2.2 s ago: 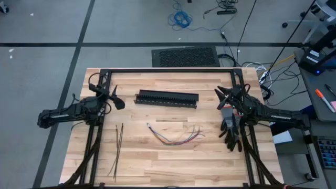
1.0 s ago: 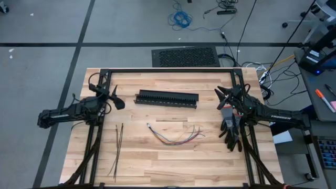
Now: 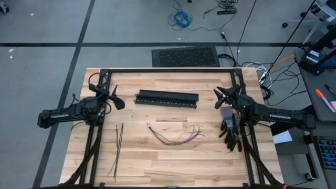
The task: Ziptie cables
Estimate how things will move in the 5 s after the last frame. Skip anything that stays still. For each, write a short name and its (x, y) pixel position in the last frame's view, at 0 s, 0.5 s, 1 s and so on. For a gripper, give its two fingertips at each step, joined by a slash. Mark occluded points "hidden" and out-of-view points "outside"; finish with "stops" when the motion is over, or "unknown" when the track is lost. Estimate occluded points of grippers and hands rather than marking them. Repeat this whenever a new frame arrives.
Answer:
robot's left gripper: (111, 81)/(118, 86) (111, 81)/(118, 86) (111, 81)/(118, 86) (112, 81)/(119, 86) (112, 80)/(117, 86) (121, 83)/(126, 90) (118, 81)/(122, 84) (121, 82)/(127, 85) (134, 94)/(138, 99) (141, 97)/(145, 103) (150, 100)/(154, 106)
robot's right gripper: (214, 89)/(217, 87) (214, 89)/(217, 87) (214, 89)/(217, 87) (209, 93)/(211, 90) (201, 110)/(201, 107) (190, 101)/(191, 97) (171, 120)/(172, 116) (171, 117)/(172, 113) (171, 115)/(172, 112) (174, 110)/(174, 107) (174, 115)/(174, 112)

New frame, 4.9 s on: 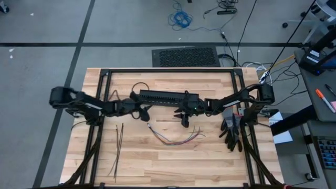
black slotted cable duct: (166, 101) (166, 101) (166, 97) (165, 97) (164, 97) (165, 97) (166, 96) (166, 94) stops
black duct cover strip: (169, 95) (169, 95) (168, 90) (167, 87) stops
robot's left gripper: (149, 99)/(153, 106) (155, 102)/(158, 108) (151, 94)/(154, 98) (153, 94)/(156, 99) (152, 98)/(154, 104) (153, 106)/(155, 111) (154, 105)/(157, 109) (162, 107)/(163, 112) (157, 127)/(157, 133) (152, 123)/(154, 129) (124, 120)/(129, 124)
robot's right gripper: (173, 115)/(174, 112) (175, 113)/(176, 110) (178, 100)/(179, 98) (175, 105)/(175, 105) (174, 104)/(174, 104) (168, 111)/(168, 111) (176, 110)/(176, 110) (174, 109)/(174, 109) (175, 139)/(174, 135) (167, 128)/(168, 121) (164, 125)/(165, 120)

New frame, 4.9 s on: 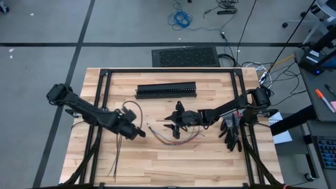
black zip tie: (118, 151) (118, 151) (118, 151) (118, 151) (115, 150) (112, 148) (119, 144) (120, 136) (124, 131) (132, 130) (140, 129)
black zip tie: (118, 155) (118, 155) (118, 155) (118, 155) (118, 155) (118, 154) (119, 154) (114, 155) (110, 155) stops
robot's left gripper: (129, 120)/(133, 124) (121, 127)/(126, 130) (120, 127)/(125, 130) (122, 127)/(126, 130) (126, 128)/(126, 129) (131, 129)/(131, 129) (136, 121)/(136, 121) (131, 103)/(131, 104) (142, 101)/(142, 101) (157, 115)/(157, 115) (153, 109)/(154, 110)
robot's right gripper: (164, 125)/(164, 120) (165, 125)/(166, 121) (166, 125)/(167, 120) (166, 125)/(167, 120) (166, 125)/(167, 120) (166, 125)/(167, 120) (167, 125)/(167, 120) (167, 124)/(168, 119) (167, 123)/(168, 118) (170, 131)/(171, 126) (170, 132)/(170, 127)

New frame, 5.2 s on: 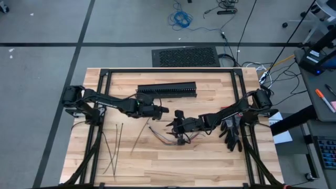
multicoloured wire bundle: (176, 139) (176, 139) (176, 139) (181, 138) (189, 137) (192, 136) (184, 133) (176, 132) stops
black zip tie: (143, 129) (142, 130) (141, 132) (141, 133) (143, 133) (150, 137) stops
robot's left gripper: (152, 107)/(153, 108) (139, 106)/(140, 107) (129, 112)/(129, 113) (137, 123)/(137, 124) (142, 127)/(143, 128) (155, 131)/(156, 131) (148, 118)/(148, 119) (143, 116)/(143, 116) (145, 122)/(145, 123) (144, 124)/(145, 125) (143, 129)/(144, 130)
robot's right gripper: (166, 134)/(165, 127) (152, 133)/(153, 126) (153, 132)/(155, 127) (159, 132)/(159, 132) (172, 128)/(172, 128) (172, 127)/(172, 127) (155, 132)/(155, 132) (149, 127)/(150, 125) (161, 126)/(161, 121) (178, 122)/(178, 119) (183, 118)/(184, 115)

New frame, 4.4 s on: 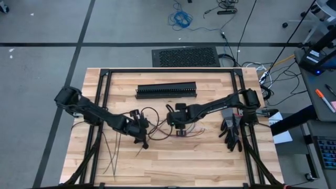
black zip tie: (152, 136) (152, 136) (153, 137) (158, 139) (159, 139) (159, 139) (159, 139) (157, 138) (150, 131) (151, 129) (152, 128)
robot's left gripper: (145, 124)/(145, 125) (144, 127)/(144, 128) (149, 137)/(149, 137) (159, 138)/(159, 138) (156, 120)/(156, 121) (161, 116)/(162, 119) (159, 117)/(161, 119) (161, 119)/(163, 121) (161, 118)/(161, 118) (166, 111)/(166, 111) (167, 110)/(167, 110)
robot's right gripper: (176, 123)/(176, 119) (180, 119)/(181, 115) (182, 118)/(184, 114) (181, 119)/(182, 116) (168, 123)/(170, 119) (172, 121)/(173, 117) (173, 120)/(175, 116) (173, 120)/(174, 116) (173, 120)/(174, 116) (173, 121)/(174, 117) (173, 117)/(175, 113)

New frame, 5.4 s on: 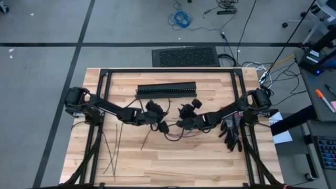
black zip tie: (151, 129) (153, 126) (151, 133) (150, 135) (150, 138) (148, 139) (146, 141) (146, 141) (148, 139) (151, 137) (155, 131)
robot's left gripper: (167, 113)/(167, 113) (170, 112)/(170, 112) (164, 113)/(164, 113) (162, 115)/(162, 115) (159, 116)/(159, 116) (158, 118)/(158, 118) (157, 119)/(157, 119) (158, 119)/(158, 119) (158, 119)/(158, 119) (163, 115)/(163, 115) (167, 112)/(167, 112)
robot's right gripper: (178, 107)/(181, 104) (181, 116)/(182, 113) (168, 127)/(169, 123) (161, 138)/(161, 134) (155, 143)/(154, 140) (157, 150)/(156, 147) (152, 157)/(151, 153) (146, 161)/(144, 157) (144, 166)/(143, 161) (159, 158)/(160, 153) (161, 155)/(162, 151)

